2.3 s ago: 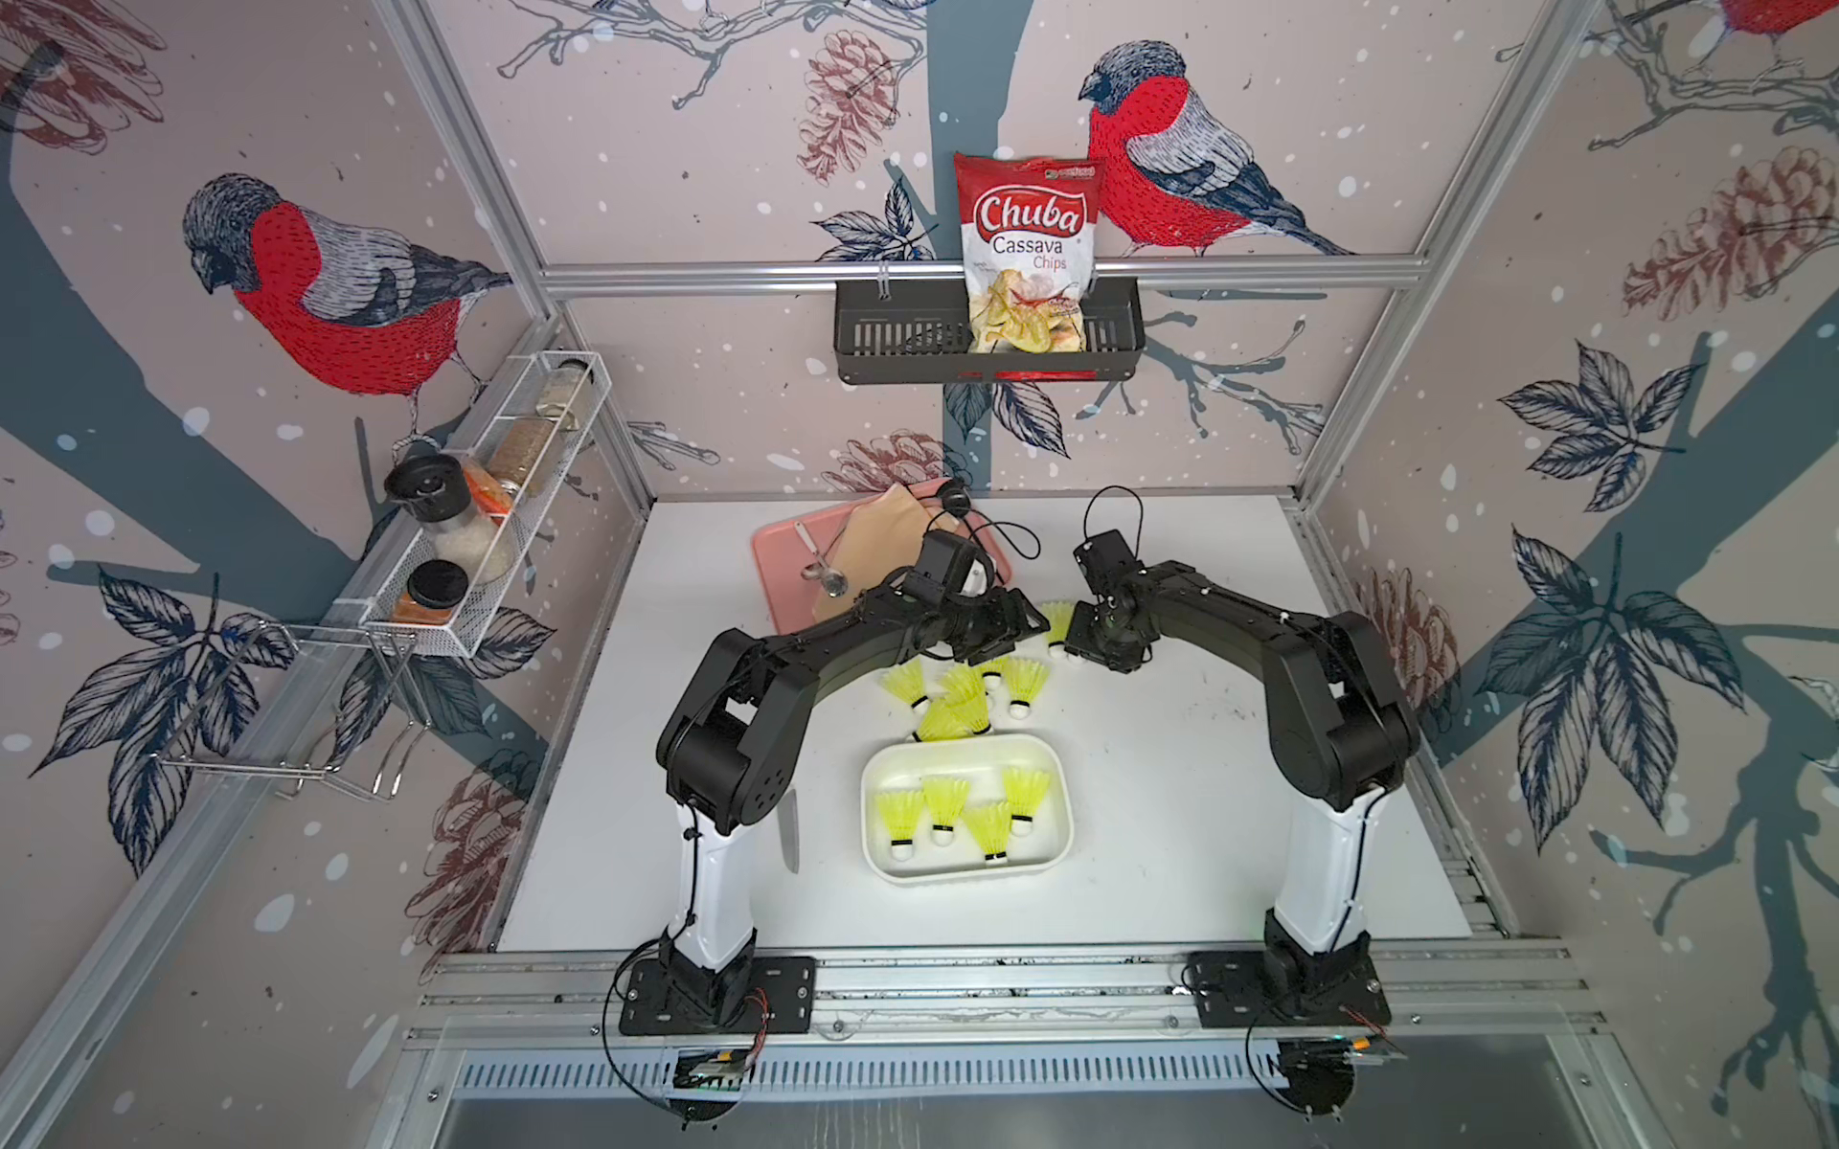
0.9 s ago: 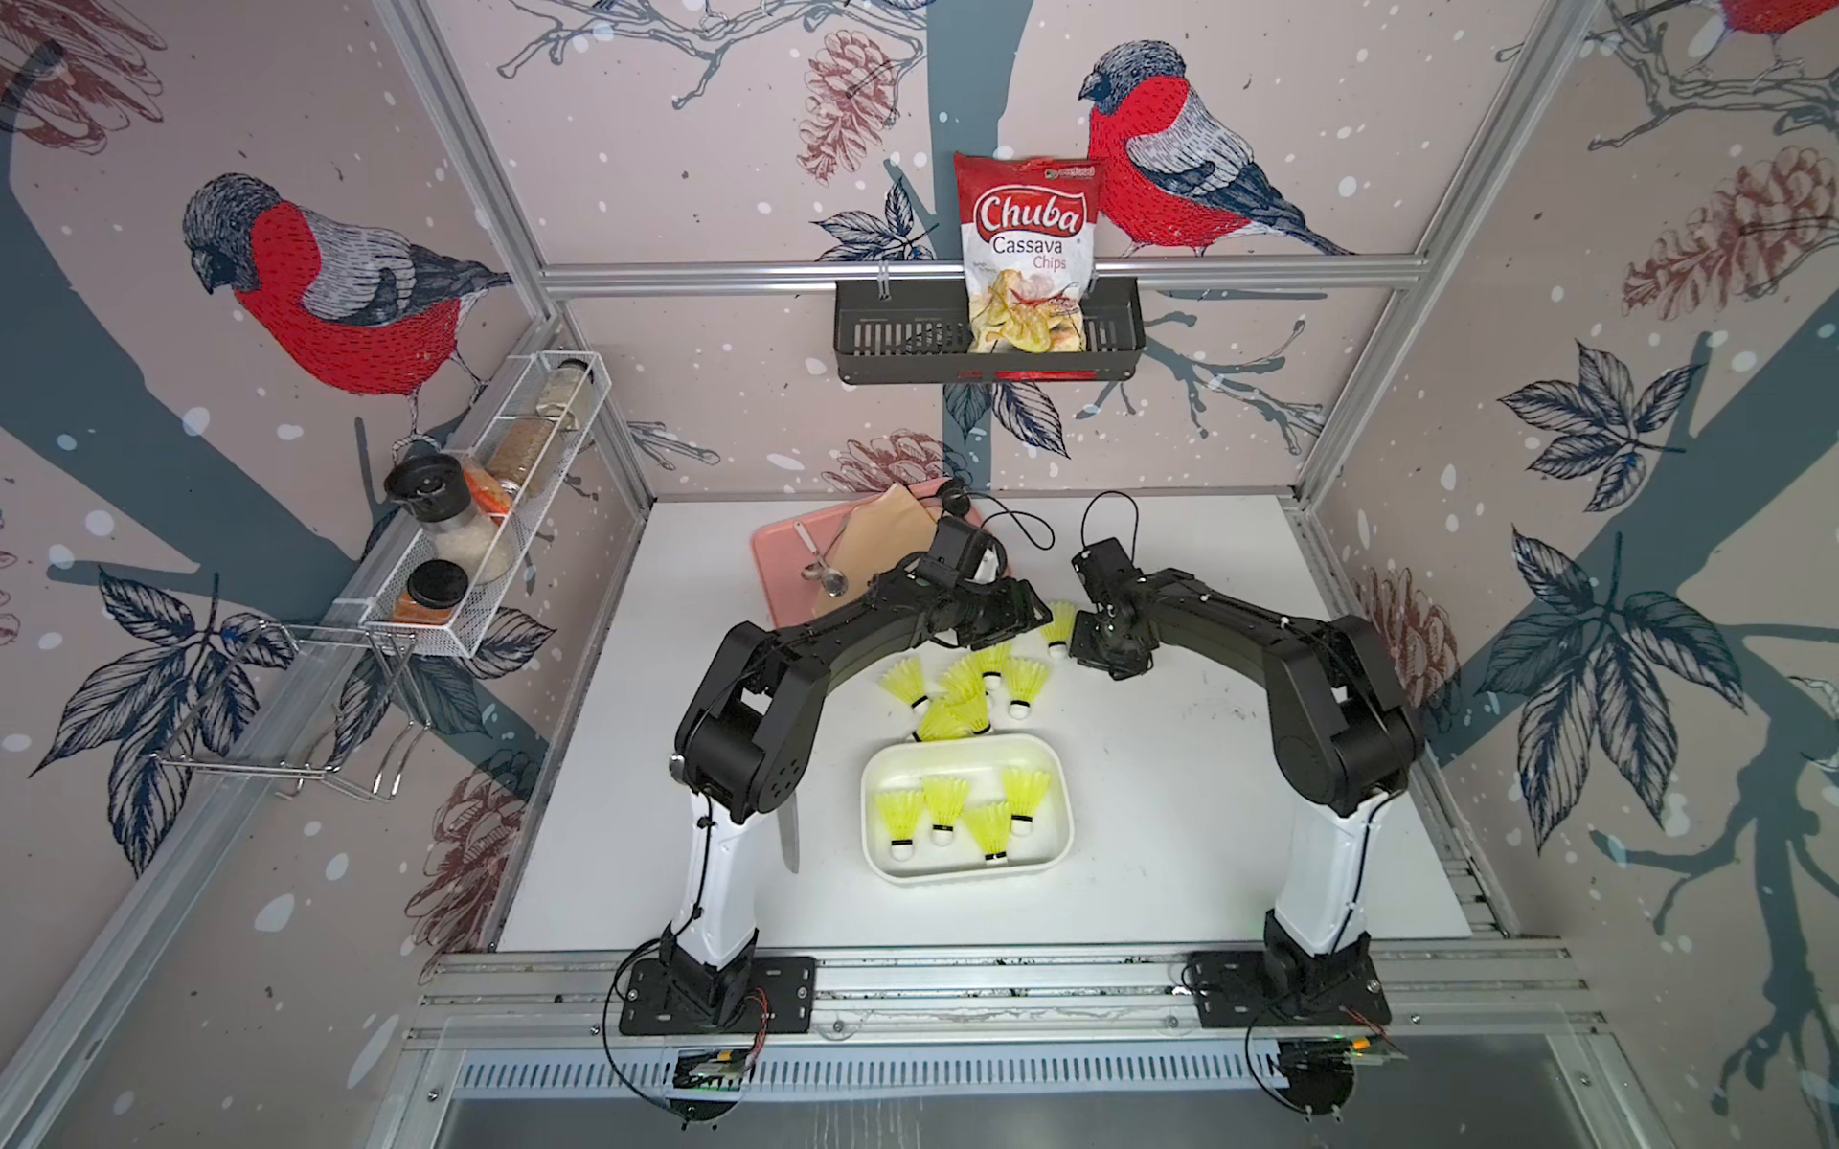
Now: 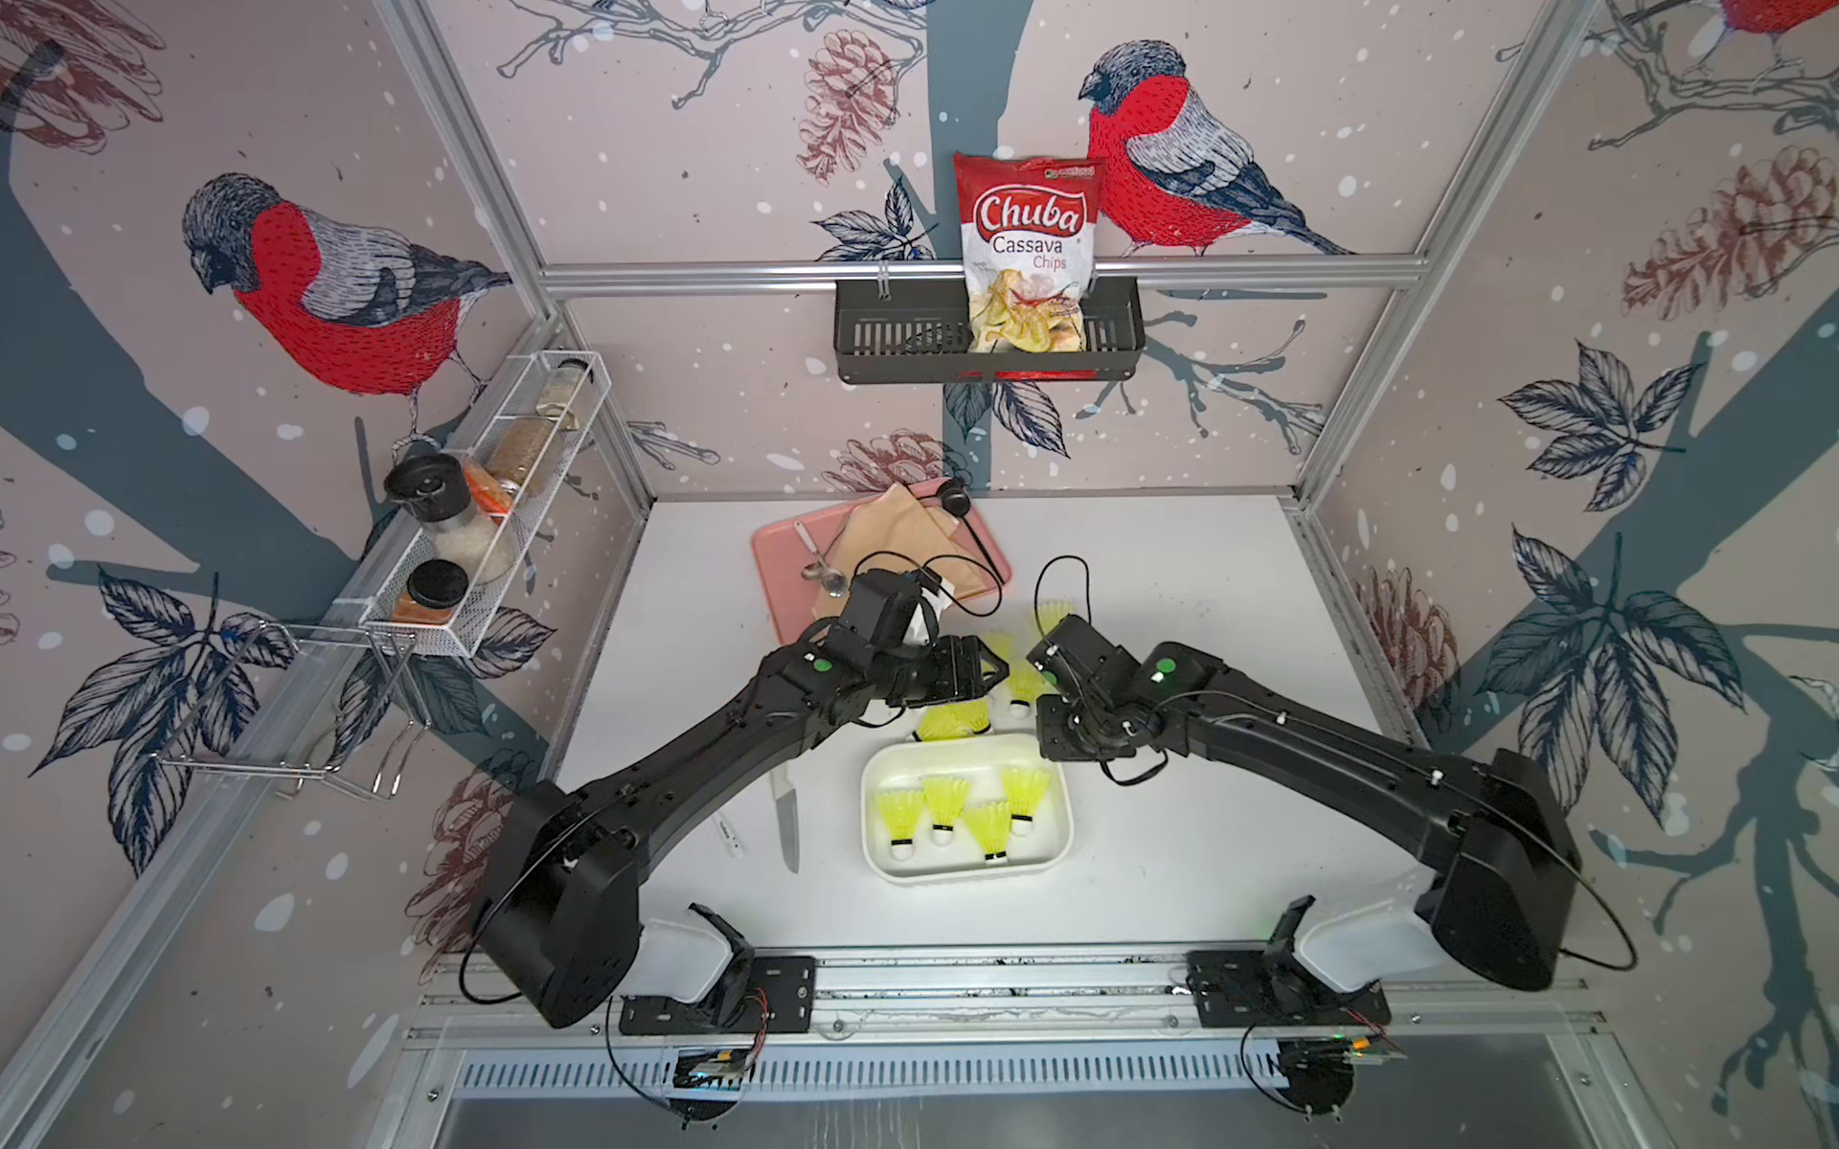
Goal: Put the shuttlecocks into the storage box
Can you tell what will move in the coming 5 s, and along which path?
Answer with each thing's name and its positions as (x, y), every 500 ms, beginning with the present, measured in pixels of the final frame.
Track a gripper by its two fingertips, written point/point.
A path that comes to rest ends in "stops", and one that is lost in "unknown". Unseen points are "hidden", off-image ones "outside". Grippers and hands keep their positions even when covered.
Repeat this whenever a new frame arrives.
robot's left gripper: (966, 679)/(1007, 672) (938, 750)/(979, 749) (932, 789)/(974, 791) (929, 793)/(971, 795) (928, 791)/(969, 792) (923, 763)/(967, 761) (890, 722)/(931, 708) (923, 695)/(965, 679) (981, 659)/(1019, 643) stops
robot's right gripper: (1045, 739)/(1064, 739) (1024, 823)/(1045, 822) (1029, 836)/(1049, 835) (1018, 836)/(1054, 833) (1026, 839)/(1062, 836) (1019, 772)/(1061, 775) (1040, 685)/(1094, 697) (1065, 655)/(1107, 665) (1052, 641)/(1085, 645) (1049, 648)/(1075, 650) (1052, 648)/(1065, 649)

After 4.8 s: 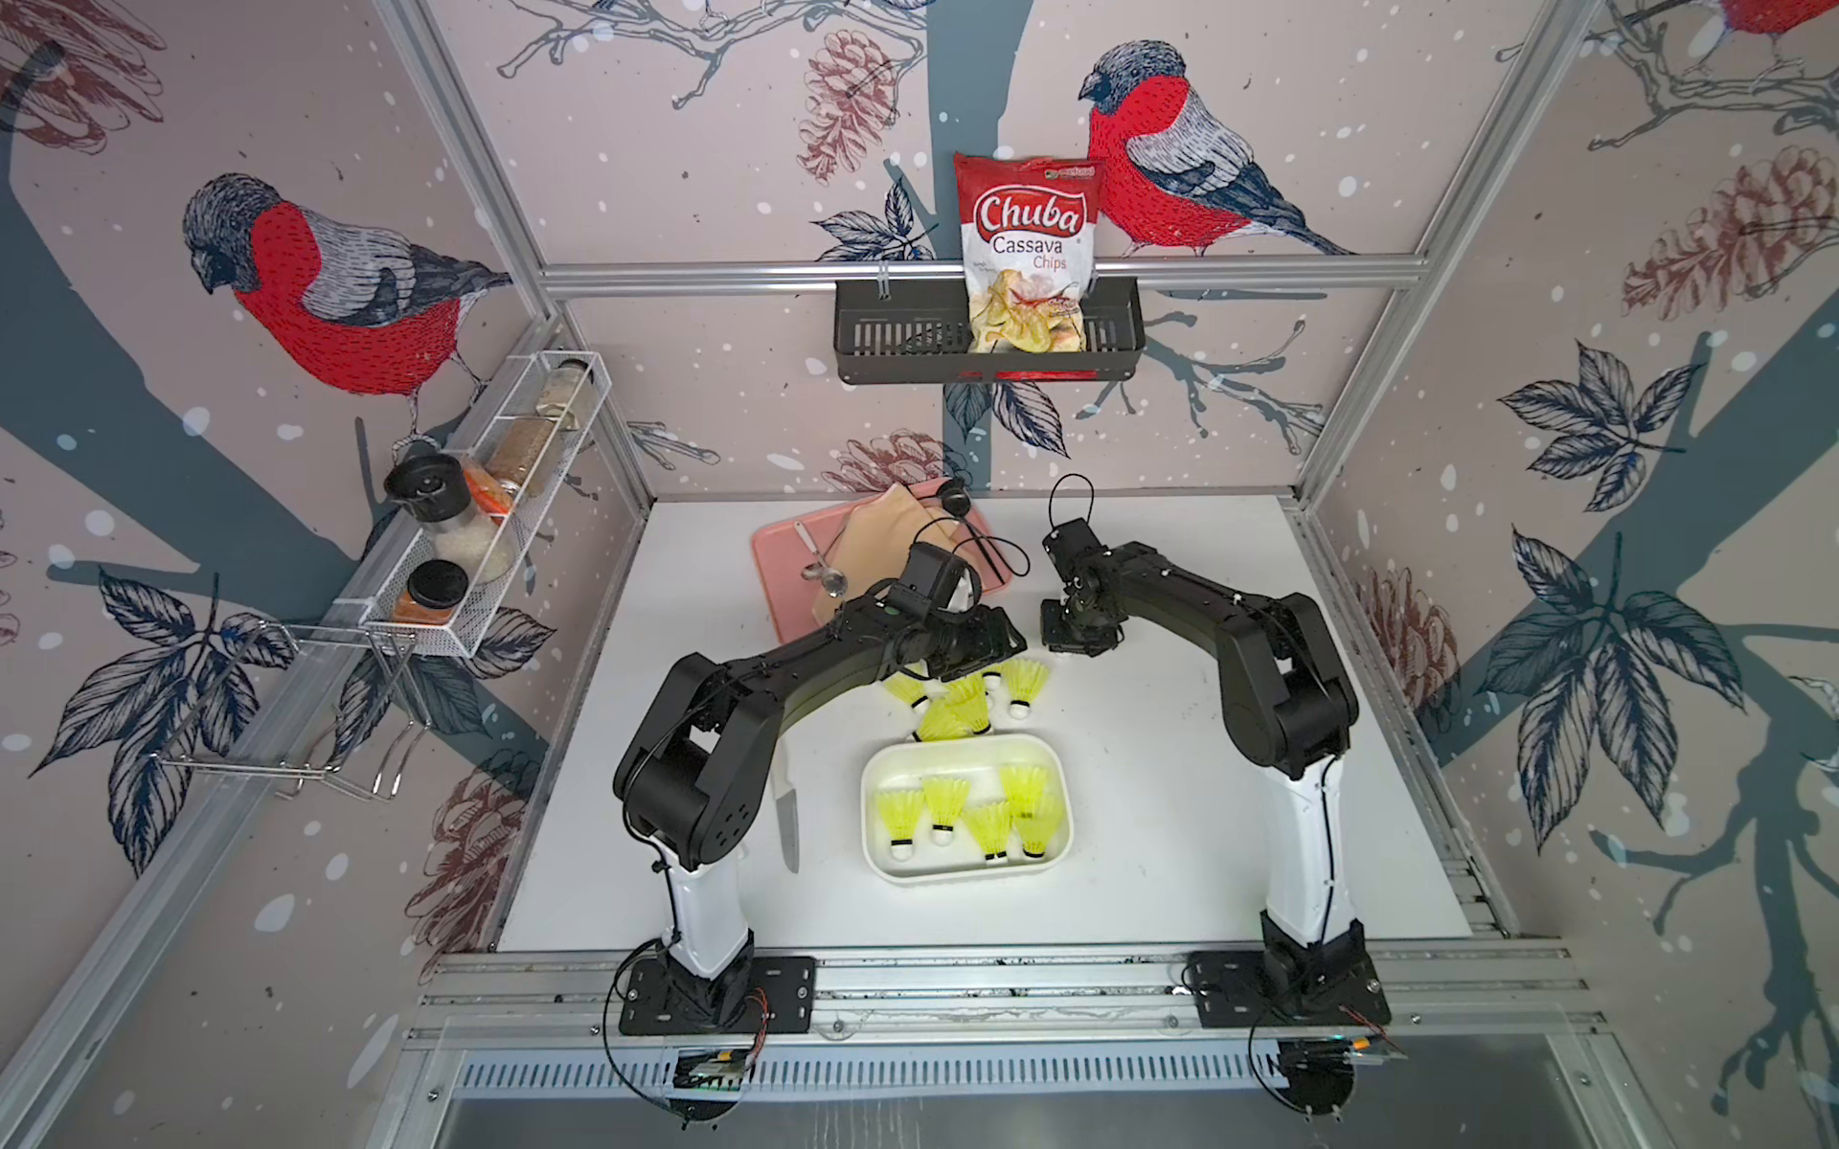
yellow shuttlecock: (1054, 623) hidden hidden hidden hidden hidden hidden hidden hidden hidden (948, 824)
robot's left gripper: (988, 659)/(1025, 644) (988, 652)/(1025, 637) (962, 642)/(1001, 629) (886, 750)/(927, 743) (844, 823)/(885, 815) (843, 847)/(884, 839) (861, 854)/(898, 846) (870, 855)/(906, 848) (869, 853)/(909, 846) (869, 846)/(909, 838) (889, 762)/(934, 749)
robot's right gripper: (1051, 648)/(1068, 649) (1056, 640)/(1071, 641) (1027, 634)/(1043, 634) (957, 778)/(975, 775) (939, 833)/(958, 830) (939, 845)/(957, 842) (941, 844)/(959, 841) (941, 844)/(959, 842) (937, 849)/(967, 844) (937, 844)/(971, 839) (984, 727)/(1017, 730)

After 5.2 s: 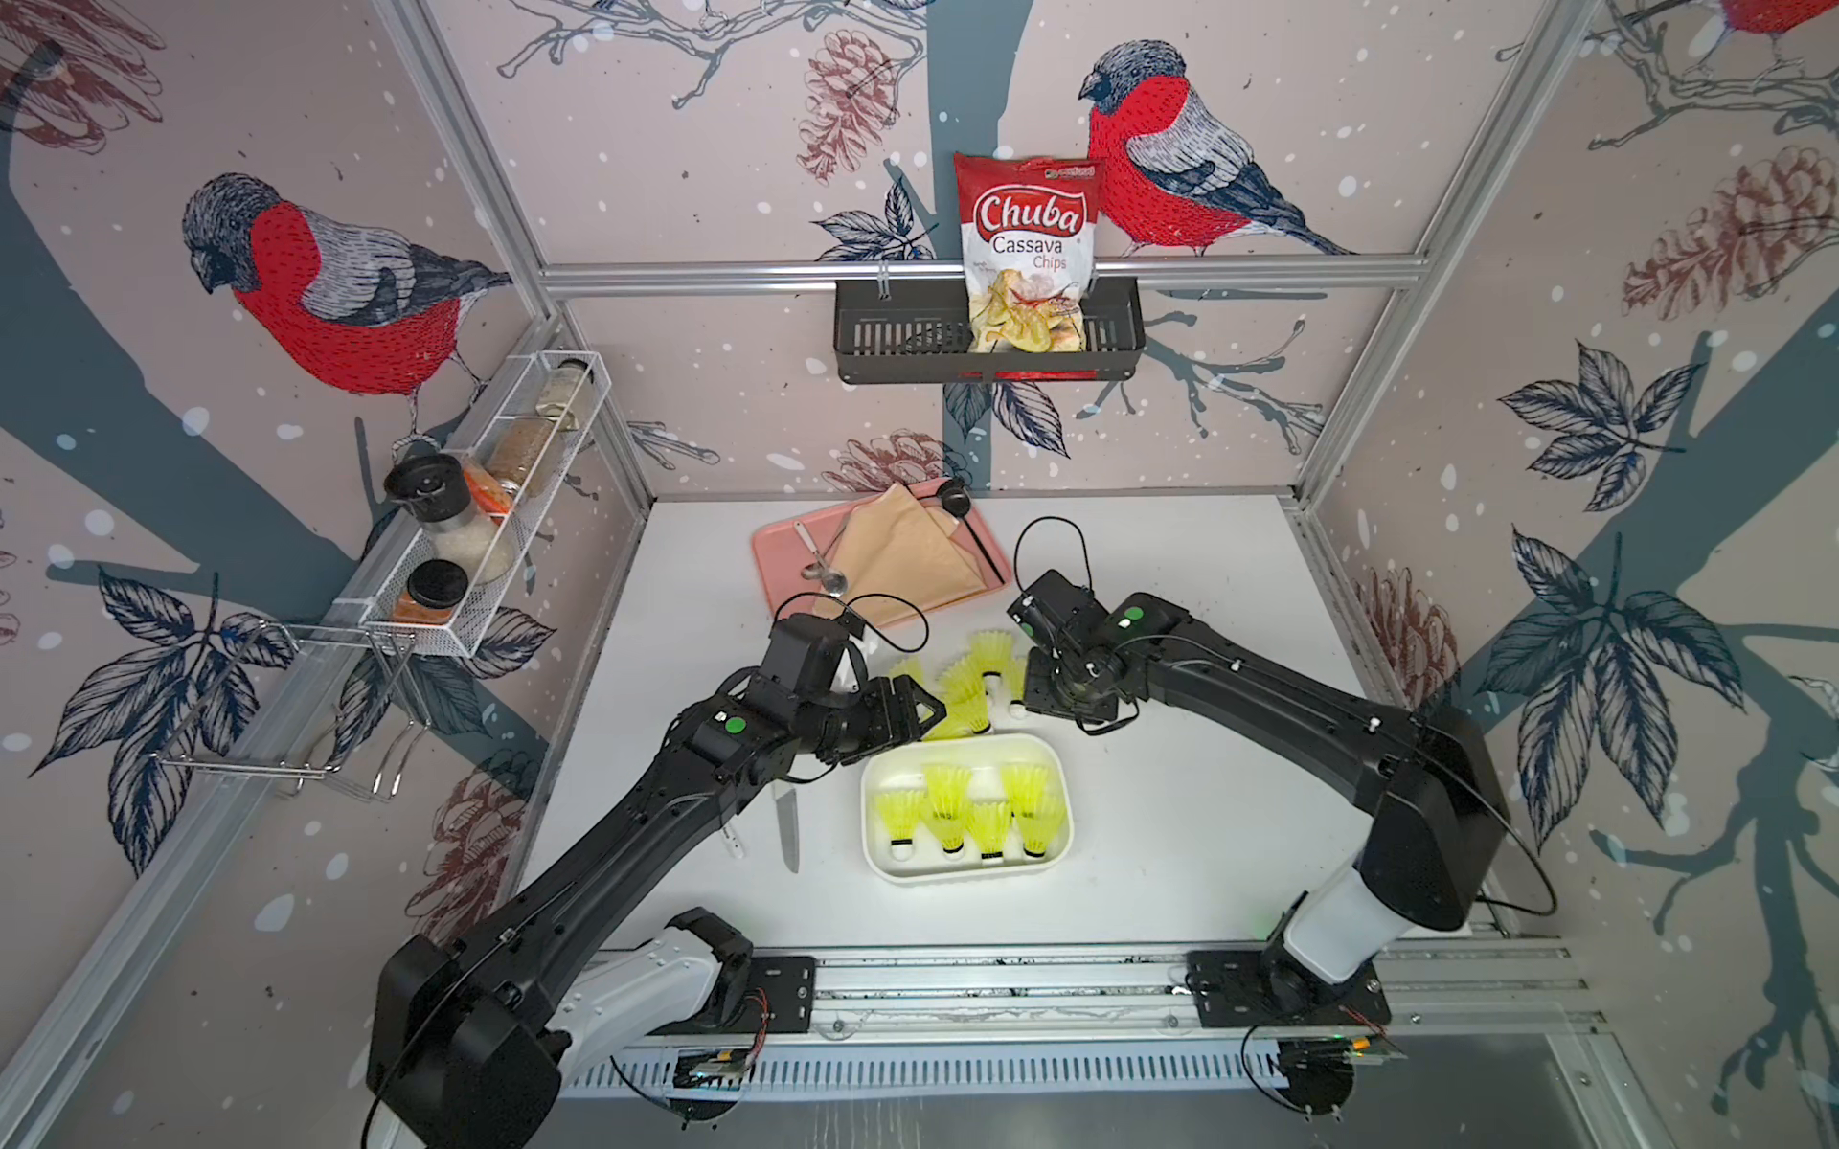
robot's left gripper: (900, 728)/(943, 711) (920, 701)/(959, 683) (925, 697)/(964, 679) (929, 700)/(966, 684) (941, 694)/(977, 677) (935, 674)/(972, 658) (871, 729)/(913, 718) (821, 805)/(865, 793) (815, 828)/(858, 814) stops
robot's right gripper: (1033, 698)/(1065, 704) (1018, 698)/(1051, 705) (1002, 702)/(1033, 708) (1012, 708)/(1030, 711) (1012, 705)/(1029, 709) (1017, 684)/(1035, 687) (951, 760)/(971, 758) (894, 850)/(915, 845) stops

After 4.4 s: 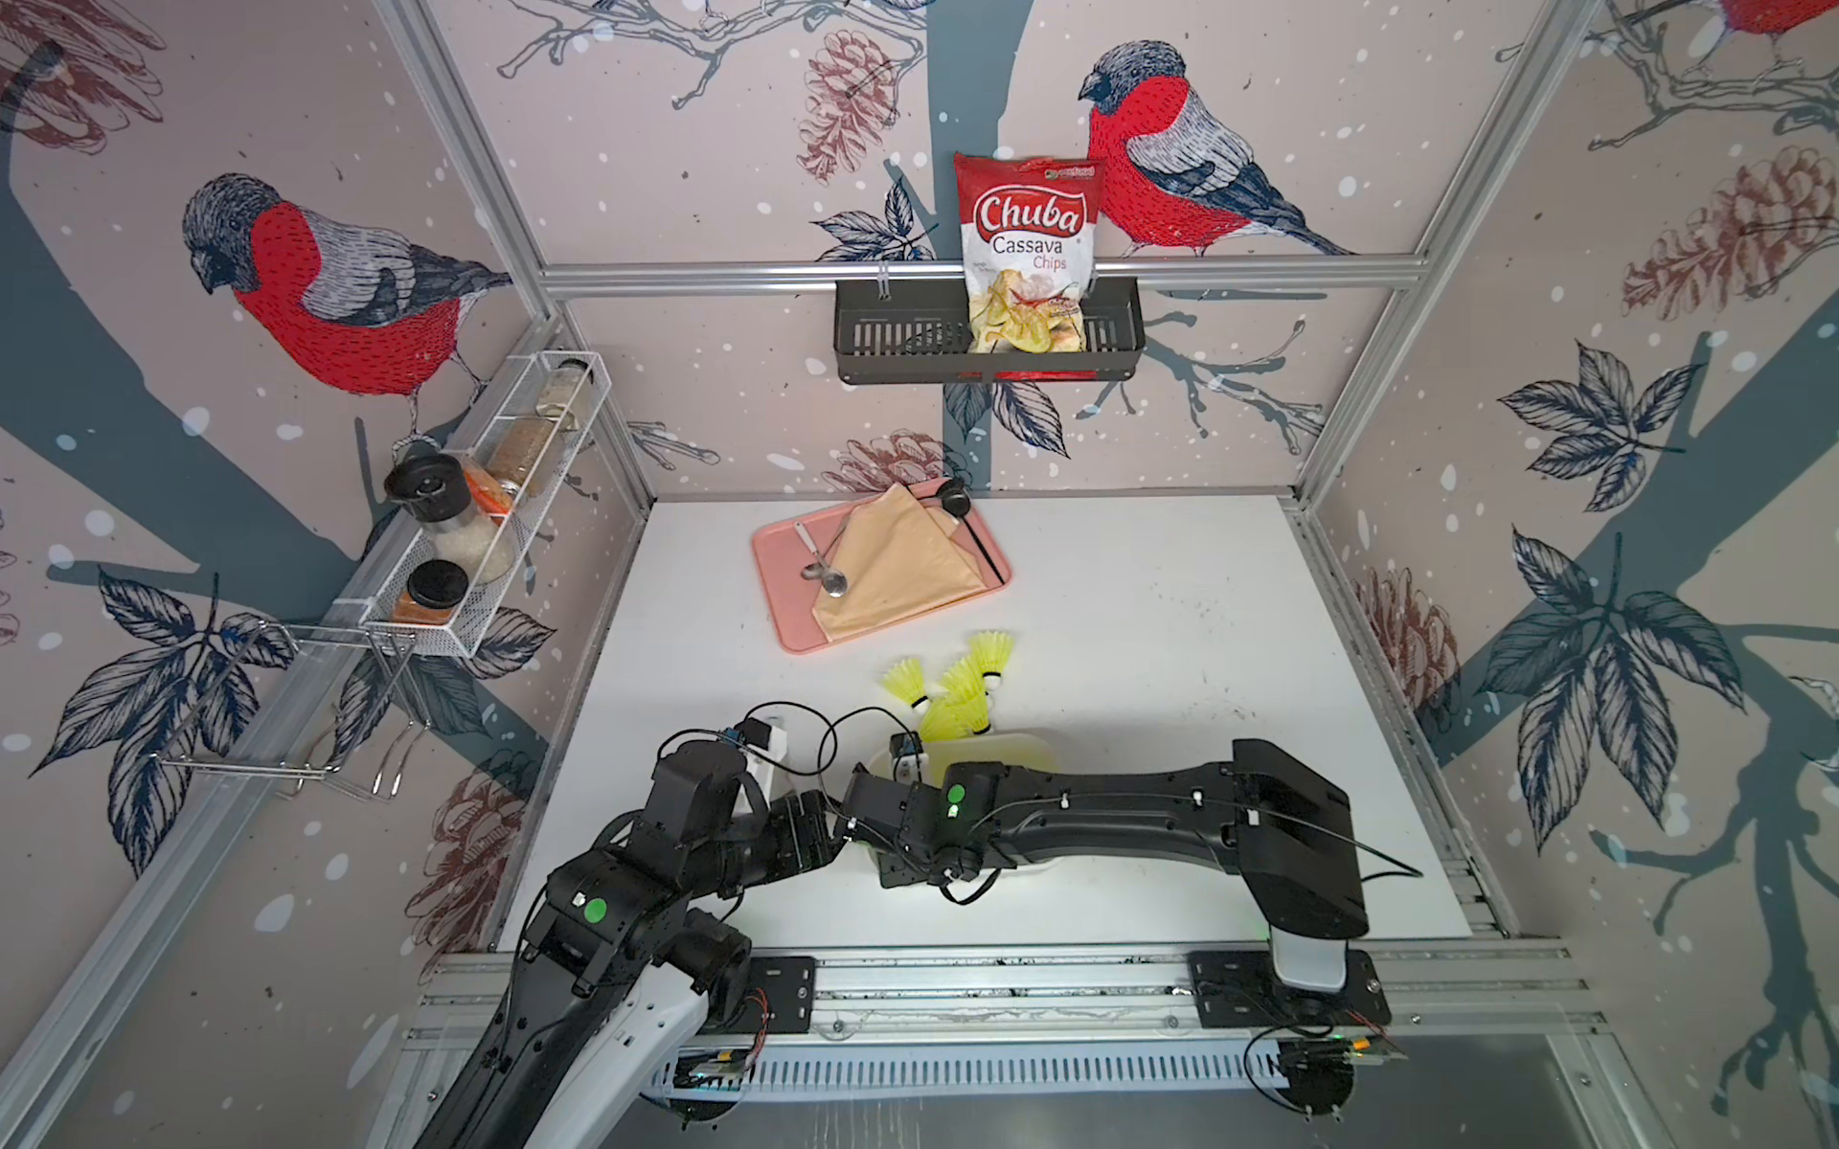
robot's left gripper: (816, 832)/(859, 818) (818, 833)/(861, 818) (820, 834)/(862, 818) (822, 834)/(863, 819) (828, 815)/(868, 799) (865, 739)/(904, 718) (890, 713)/(926, 693) (915, 690)/(952, 670) stops
robot's right gripper: (891, 854)/(921, 847) (898, 857)/(922, 851) (904, 846)/(926, 842) (899, 851)/(925, 847) (907, 805)/(935, 802) (981, 702)/(1012, 705) (1018, 679)/(1044, 681) (990, 668)/(1017, 670) (985, 673)/(1010, 676) (992, 675)/(1008, 677) (999, 663)/(1015, 665)

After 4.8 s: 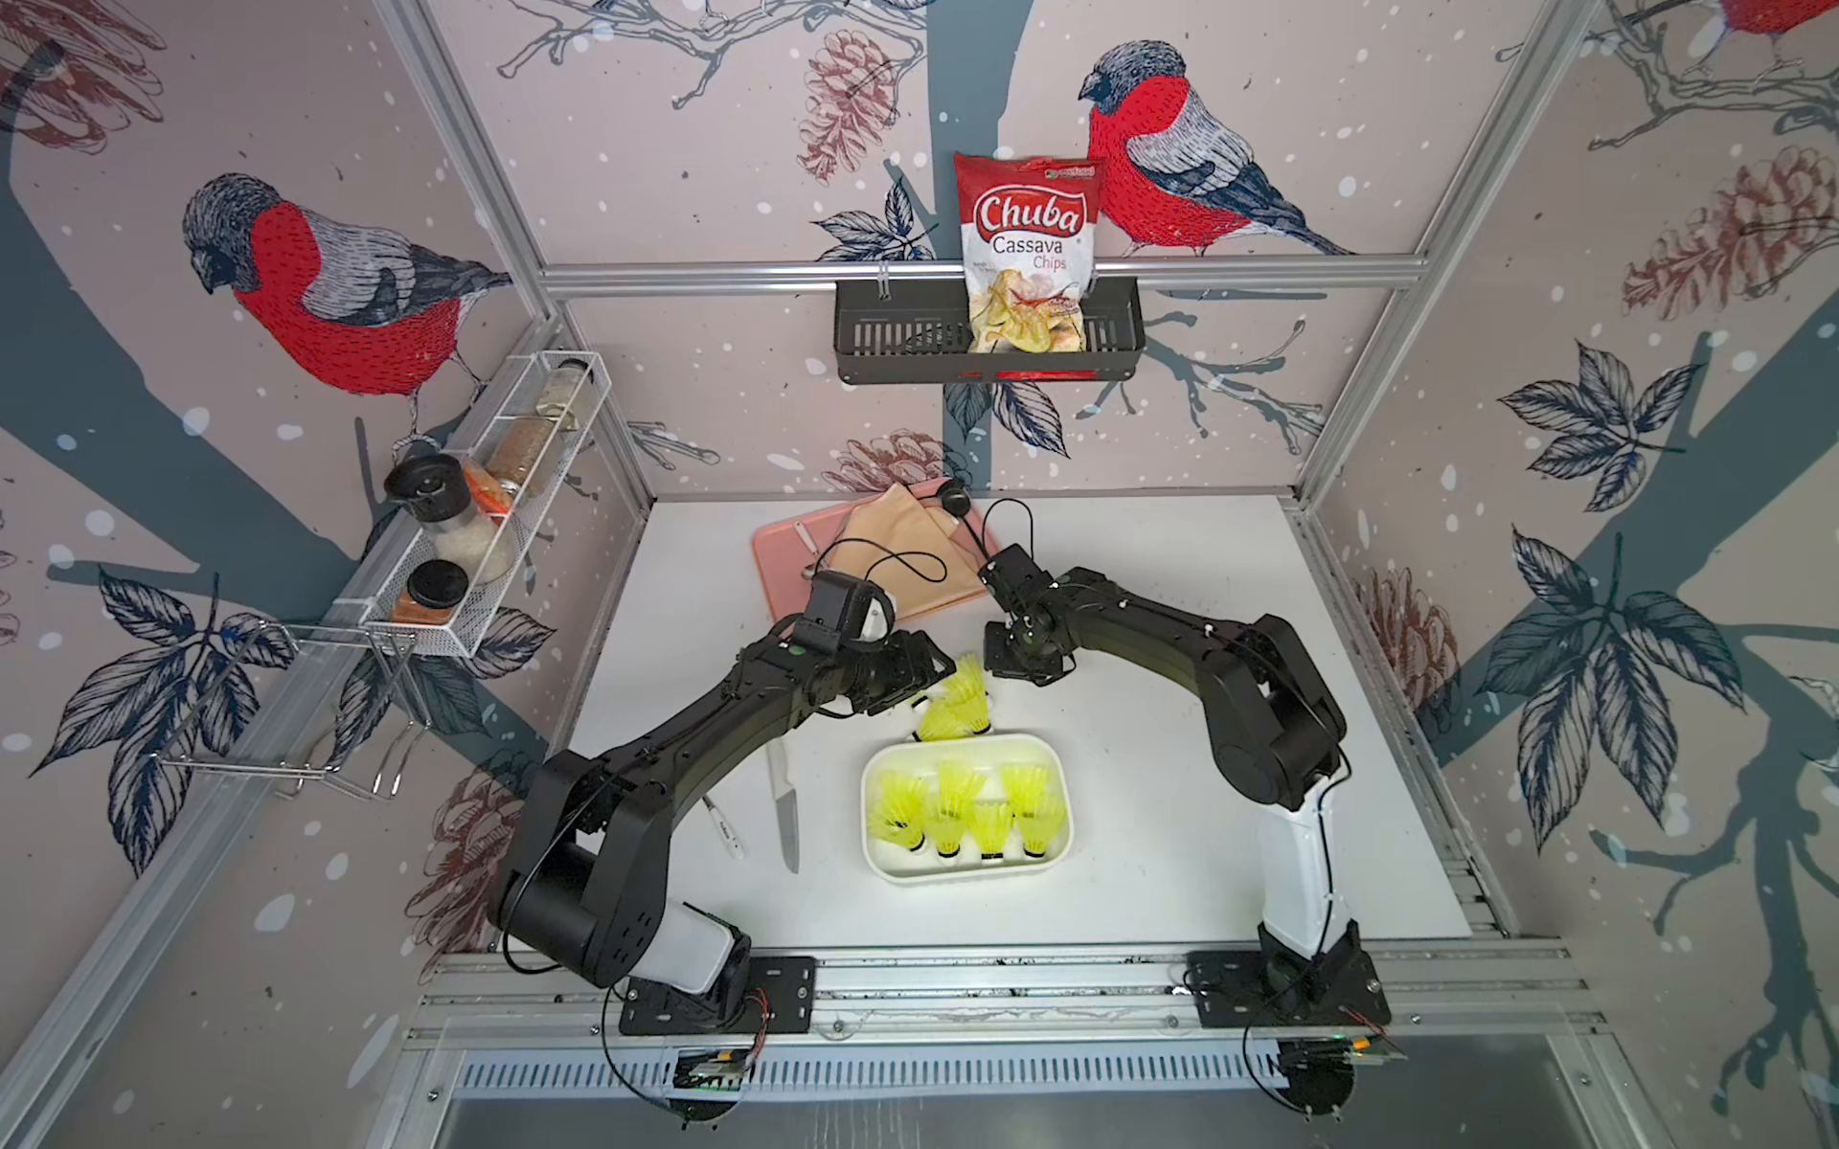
robot's left gripper: (917, 687)/(953, 667) (904, 677)/(940, 659) (865, 724)/(904, 710) (853, 780)/(891, 768) (853, 789)/(891, 776) (854, 789)/(891, 774) (857, 787)/(893, 773) (862, 771)/(898, 756) (888, 717)/(923, 700) (895, 707)/(928, 691) (900, 702)/(932, 687)
robot's right gripper: (995, 670)/(1011, 671) (994, 670)/(1012, 671) (956, 756)/(975, 754) (936, 799)/(955, 797) (933, 800)/(952, 797) (930, 809)/(962, 803) (938, 784)/(972, 781) (954, 734)/(987, 733) (969, 682)/(1001, 684) (997, 674)/(1022, 673) (978, 686)/(1001, 682)

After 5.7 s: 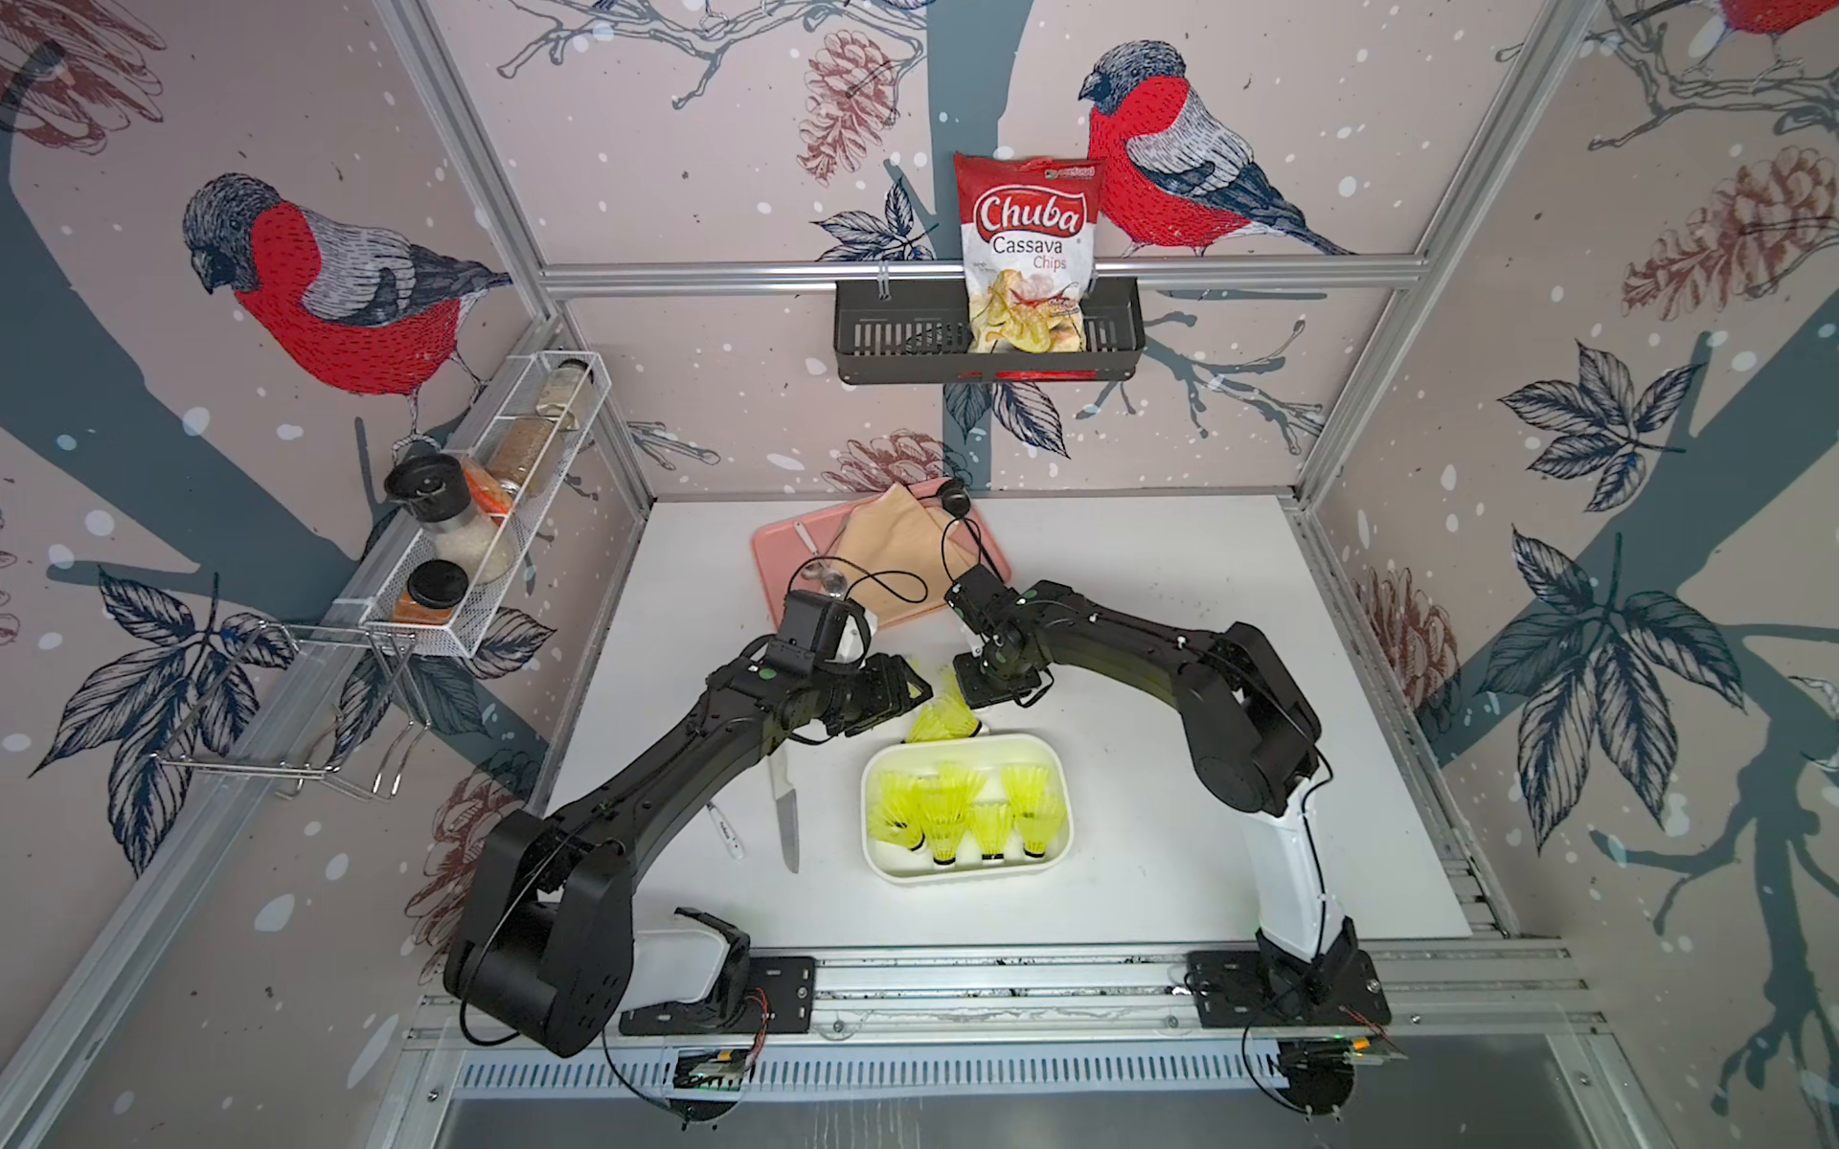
robot's left gripper: (897, 707)/(930, 692) (897, 712)/(929, 697) (885, 701)/(918, 687) (832, 741)/(866, 727) (809, 799)/(843, 784) (804, 816)/(839, 799) (800, 831)/(834, 812) stops
robot's right gripper: (967, 700)/(992, 694) (980, 693)/(998, 689) (974, 671)/(991, 668) (902, 740)/(921, 733) (882, 787)/(902, 779) (881, 794)/(901, 786) (882, 803)/(901, 795) (875, 807)/(894, 799) (876, 814)/(896, 805) stops

